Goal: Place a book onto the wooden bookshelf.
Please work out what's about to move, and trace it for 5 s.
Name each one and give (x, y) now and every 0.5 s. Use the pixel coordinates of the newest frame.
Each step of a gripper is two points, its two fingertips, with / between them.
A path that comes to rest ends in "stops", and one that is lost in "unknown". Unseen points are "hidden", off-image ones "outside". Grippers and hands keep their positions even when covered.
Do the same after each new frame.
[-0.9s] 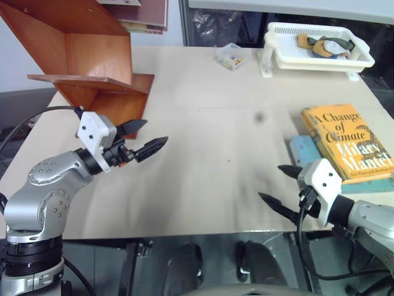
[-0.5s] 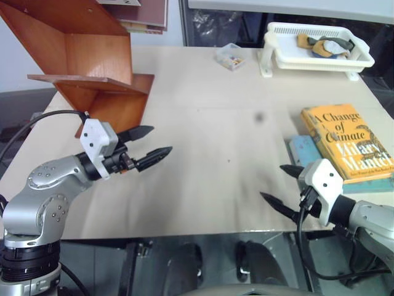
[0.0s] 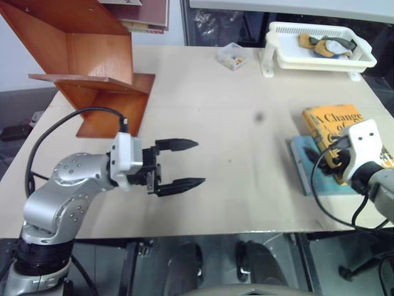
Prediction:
orange hardcover book: (348, 143) (348, 143) (346, 143) (332, 144) (318, 145) (315, 145) (315, 145) (315, 145) (302, 145) (281, 144) (272, 147)
teal book: (345, 163) (345, 163) (345, 163) (345, 163) (345, 163) (345, 163) (345, 163) (345, 163) (332, 162) (310, 161) (300, 164)
left gripper: (199, 144)/(206, 179) (214, 140)/(221, 177) (213, 138)/(220, 174) (211, 137)/(219, 173) (208, 136)/(218, 171) (210, 136)/(219, 171) (213, 137)/(221, 173) (217, 139)/(224, 176) (213, 139)/(218, 178) (209, 140)/(214, 179) (194, 136)/(203, 166)
right gripper: (303, 148)/(310, 158) outside outside outside (342, 134)/(347, 141) outside outside outside outside (344, 135)/(342, 146) (343, 146)/(344, 152)

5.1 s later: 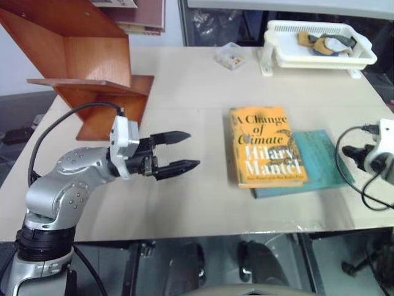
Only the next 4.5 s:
orange hardcover book: (271, 148) (271, 148) (271, 148) (271, 148) (273, 148) (242, 103) (186, 62) (107, 55) (91, 64) (86, 65)
left gripper: (191, 135)/(200, 162) (206, 138)/(210, 136) (236, 150)/(243, 141) (251, 153)/(255, 141) (247, 149)/(249, 145) (212, 112)/(216, 115) (154, 67)/(157, 77) (87, 42)/(87, 56) (82, 54)/(84, 67) (59, 45)/(74, 78)
right gripper: (342, 149)/(345, 153) (309, 157)/(283, 176) (303, 175)/(275, 198) (305, 170)/(275, 191) (308, 168)/(276, 189) (297, 155)/(268, 177) (280, 140)/(257, 164) (261, 123)/(242, 150) (254, 89)/(230, 122) (255, 85)/(231, 118)

